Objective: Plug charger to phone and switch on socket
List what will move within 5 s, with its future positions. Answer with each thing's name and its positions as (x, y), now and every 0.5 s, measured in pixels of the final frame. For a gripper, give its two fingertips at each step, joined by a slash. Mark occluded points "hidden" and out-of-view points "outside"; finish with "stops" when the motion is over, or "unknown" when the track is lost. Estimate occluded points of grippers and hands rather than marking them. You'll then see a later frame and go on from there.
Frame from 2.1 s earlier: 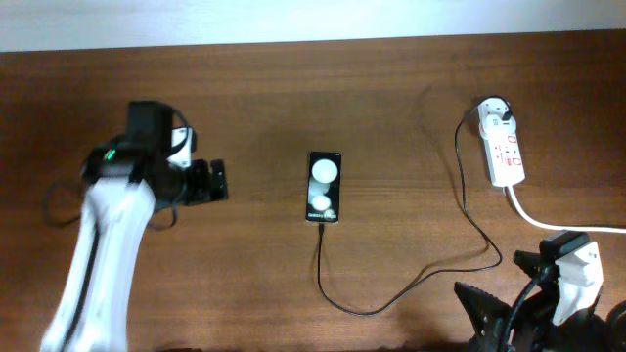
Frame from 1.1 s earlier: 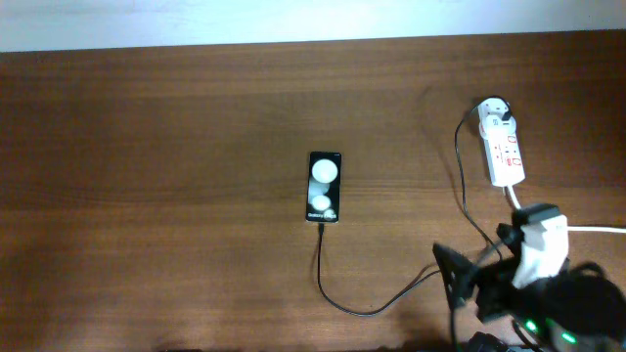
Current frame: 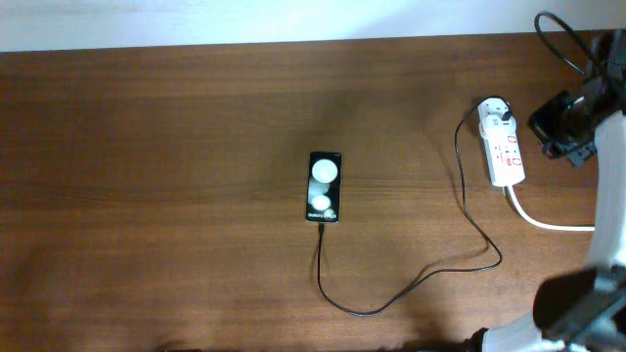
robot's left gripper: outside outside outside outside outside outside/(150, 344) (103, 294)/(167, 278) (103, 294)/(167, 278) (103, 294)/(167, 278) (103, 294)/(167, 278) (112, 243)/(172, 228)
robot's right gripper: (544, 140)/(544, 140) (522, 134)/(522, 134) (518, 135)/(518, 135) (517, 134)/(518, 134) (514, 138)/(514, 138) (514, 136)/(514, 136) (513, 136)/(513, 136) (513, 136)/(513, 137) (509, 140)/(509, 140) (550, 162)/(550, 163) (607, 126)/(607, 126)

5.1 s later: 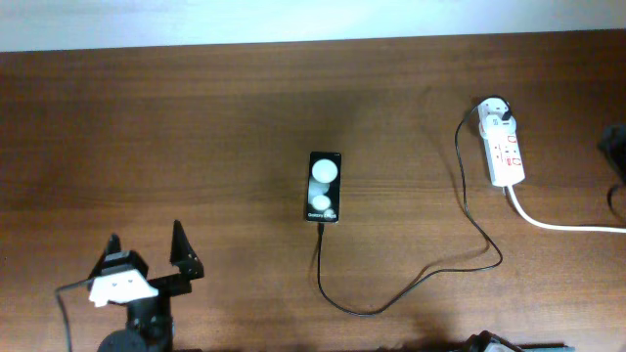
robot's left gripper: (117, 236)/(175, 222) (152, 228)/(202, 219) stops
robot's right gripper: (610, 131)/(610, 131) (551, 160)/(553, 161) (527, 273)/(572, 256) (529, 296)/(611, 273) (510, 257)/(584, 254) (486, 217)/(547, 222) (479, 203)/(538, 206) (461, 201)/(516, 202) (448, 212)/(503, 208) stops

